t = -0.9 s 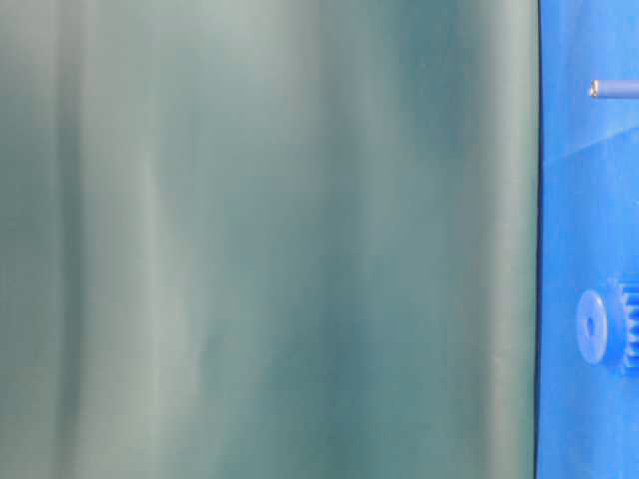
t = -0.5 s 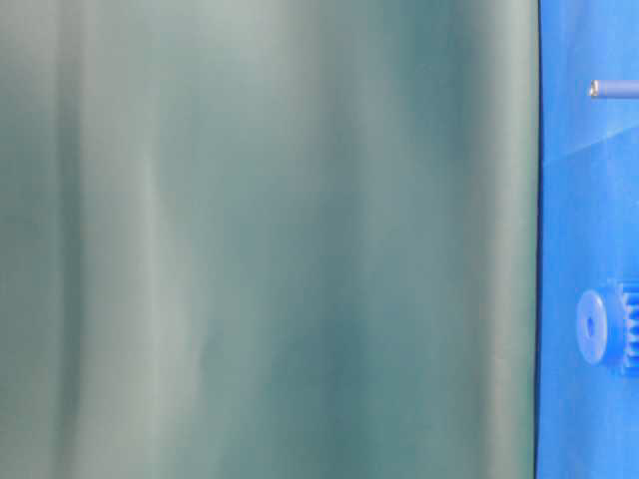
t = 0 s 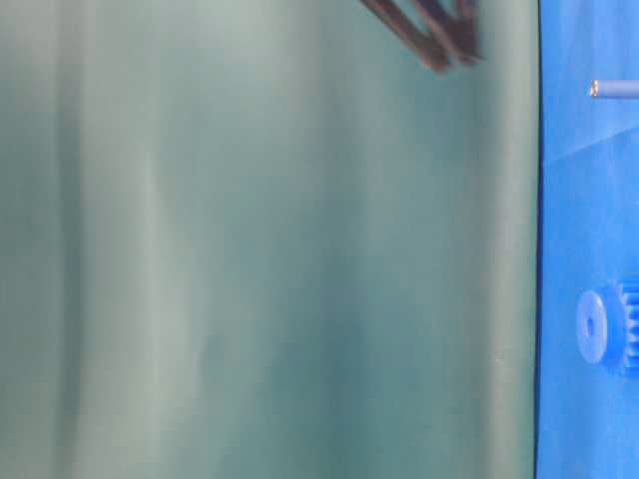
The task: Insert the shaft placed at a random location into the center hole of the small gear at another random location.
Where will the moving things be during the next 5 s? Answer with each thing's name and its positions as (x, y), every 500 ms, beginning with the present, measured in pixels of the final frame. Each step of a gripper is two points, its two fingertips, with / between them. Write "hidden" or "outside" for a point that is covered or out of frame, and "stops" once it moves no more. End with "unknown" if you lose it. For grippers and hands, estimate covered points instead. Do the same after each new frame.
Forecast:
light blue shaft: (625, 89) (625, 89) (625, 89) (603, 96) (548, 103) (517, 180) (501, 271) (504, 328) (548, 327) (584, 326) (606, 324)
black robot gripper: (442, 70)/(471, 62) (529, 87)/(566, 85) (591, 99)/(614, 100) (570, 106)/(580, 107) (513, 114)/(521, 115) (485, 190)/(492, 192) (470, 280)/(477, 282) (475, 338)/(482, 340) (519, 338)/(526, 341) (555, 337)/(562, 340) (575, 335)/(582, 338)

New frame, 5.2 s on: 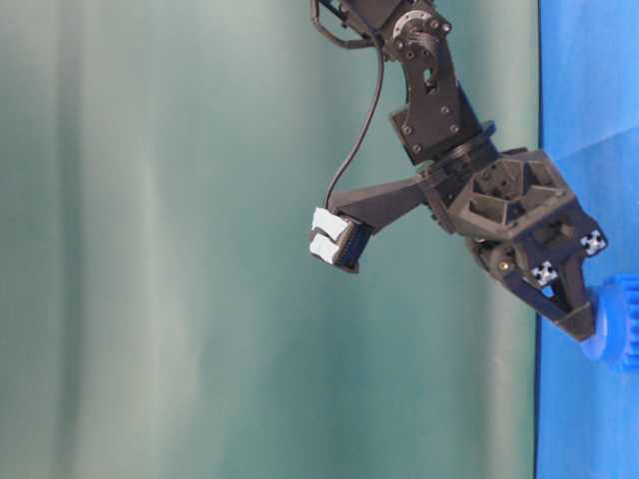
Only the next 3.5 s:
black robot gripper: (581, 334)/(588, 337) (581, 334)/(588, 337) (574, 331)/(610, 349) (522, 331)/(560, 355) (433, 337)/(451, 348) (423, 307)/(433, 311) (388, 159)/(401, 159) (370, 113)/(386, 102)

